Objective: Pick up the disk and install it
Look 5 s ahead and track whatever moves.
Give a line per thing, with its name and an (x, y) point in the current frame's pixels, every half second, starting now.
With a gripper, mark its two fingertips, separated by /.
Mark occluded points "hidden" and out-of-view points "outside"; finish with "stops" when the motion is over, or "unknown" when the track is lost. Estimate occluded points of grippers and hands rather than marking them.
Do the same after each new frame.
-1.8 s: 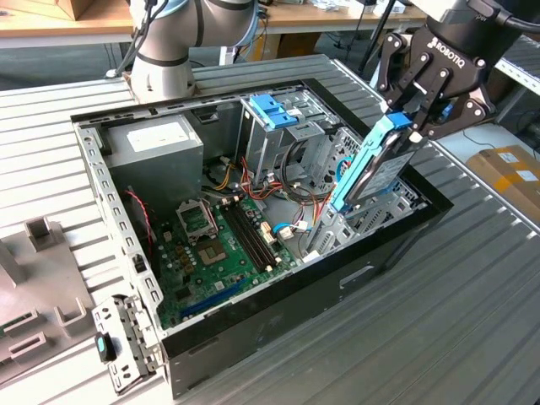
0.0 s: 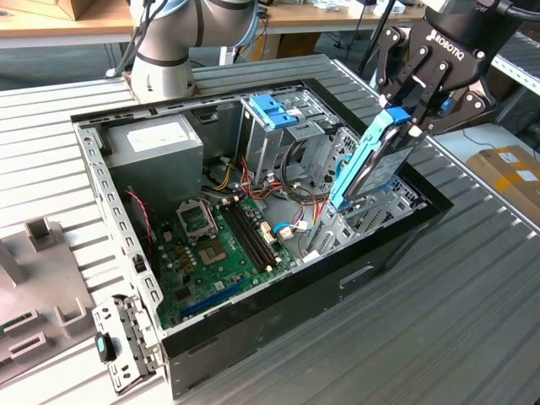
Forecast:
gripper: (384, 127)/(399, 143) (383, 131)/(398, 146) (384, 132)/(399, 147) (387, 126)/(403, 142) (390, 127)/(405, 142) (392, 129)/(407, 144) (390, 130)/(406, 145) (391, 131)/(407, 147) (391, 133)/(406, 148) (390, 135)/(405, 150) (389, 137)/(404, 153)

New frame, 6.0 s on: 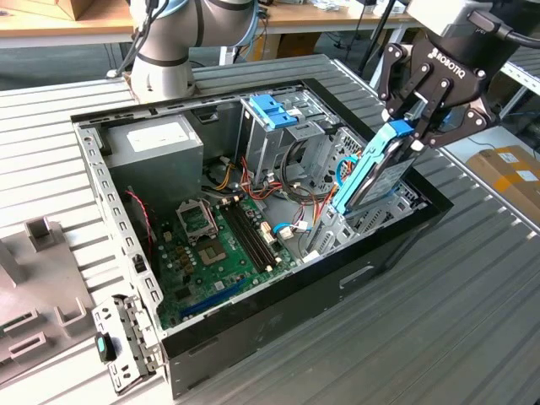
hard disk in blue caddy: (388, 165) (386, 168) (384, 171) (383, 173) (381, 176) (375, 182) (364, 196) (348, 217) stops
gripper: (386, 141)/(402, 157) (385, 144)/(400, 159) (383, 148)/(398, 163) (381, 151)/(395, 166) (379, 154)/(393, 169) (378, 156)/(392, 171) (377, 155)/(393, 172) (373, 150)/(398, 176) (377, 144)/(402, 169) (380, 136)/(406, 162) (387, 143)/(401, 158)

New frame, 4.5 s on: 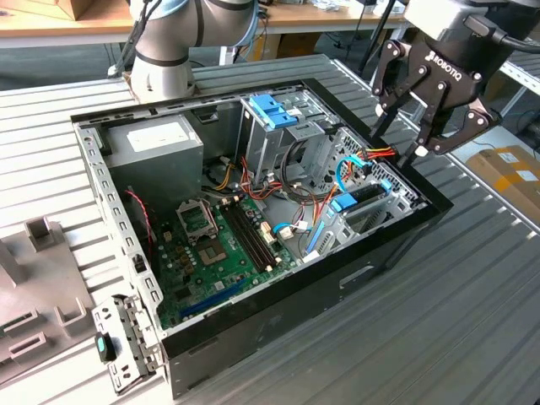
gripper: (380, 136)/(406, 162) (387, 143)/(401, 158) (387, 141)/(400, 155) (392, 139)/(406, 152) (392, 139)/(406, 152) (397, 138)/(410, 151) (397, 138)/(410, 151) (397, 138)/(410, 151) (389, 141)/(402, 154) (381, 140)/(394, 152) (382, 138)/(395, 150)

